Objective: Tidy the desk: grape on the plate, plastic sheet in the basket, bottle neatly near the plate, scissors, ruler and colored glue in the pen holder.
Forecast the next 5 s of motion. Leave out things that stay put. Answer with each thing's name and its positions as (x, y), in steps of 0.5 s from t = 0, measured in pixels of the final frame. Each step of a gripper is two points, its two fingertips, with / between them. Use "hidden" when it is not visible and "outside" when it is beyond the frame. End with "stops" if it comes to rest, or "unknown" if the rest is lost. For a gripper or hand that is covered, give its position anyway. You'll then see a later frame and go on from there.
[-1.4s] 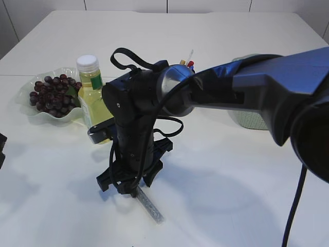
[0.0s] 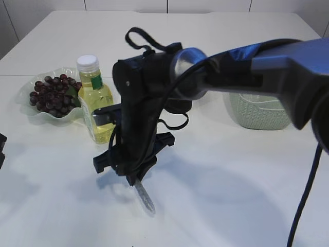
silver glitter glue pen: (139, 187) (143, 125) (156, 65) (168, 36) (170, 46) (171, 61) (171, 79) (171, 84) stops
robot's left gripper: outside/(0, 163) outside outside outside outside outside outside outside outside/(0, 158) outside outside
robot's right gripper: (130, 180)/(136, 178) (133, 113)/(138, 114) (146, 58)/(150, 59) (165, 19)/(168, 19) (165, 36)/(168, 35) (168, 42)/(171, 40) (165, 42)/(174, 40) (194, 37)/(206, 38) (272, 49)/(290, 45) (324, 76)/outside outside

